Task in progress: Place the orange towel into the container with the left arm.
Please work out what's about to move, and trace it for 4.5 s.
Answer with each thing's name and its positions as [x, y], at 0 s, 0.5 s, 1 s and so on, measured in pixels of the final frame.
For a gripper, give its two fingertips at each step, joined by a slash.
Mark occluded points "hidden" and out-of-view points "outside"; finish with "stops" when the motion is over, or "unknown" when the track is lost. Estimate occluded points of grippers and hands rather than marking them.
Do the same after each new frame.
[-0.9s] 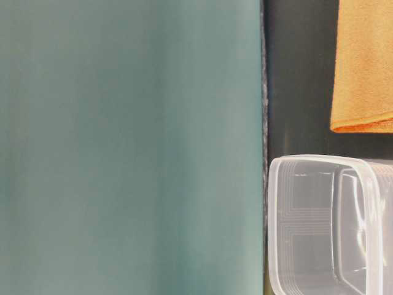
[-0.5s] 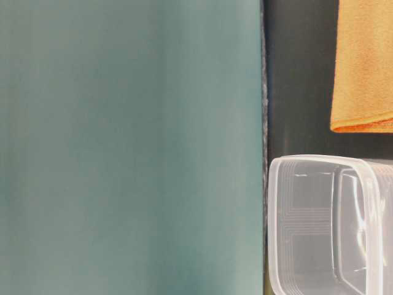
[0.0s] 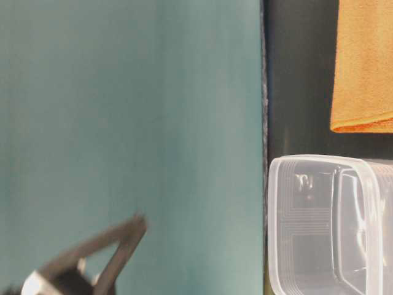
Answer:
orange towel: [366, 65] [366, 65] [366, 65] [366, 65] [326, 122] [285, 179] [265, 228] [350, 230] stops
black robot gripper: [145, 221]/[139, 215] [215, 99]/[210, 94] [363, 43]/[357, 39] [392, 39]/[392, 34] [333, 110]/[330, 105] [273, 183]/[267, 178] [227, 242]/[218, 236] [231, 240]/[216, 227] outside outside

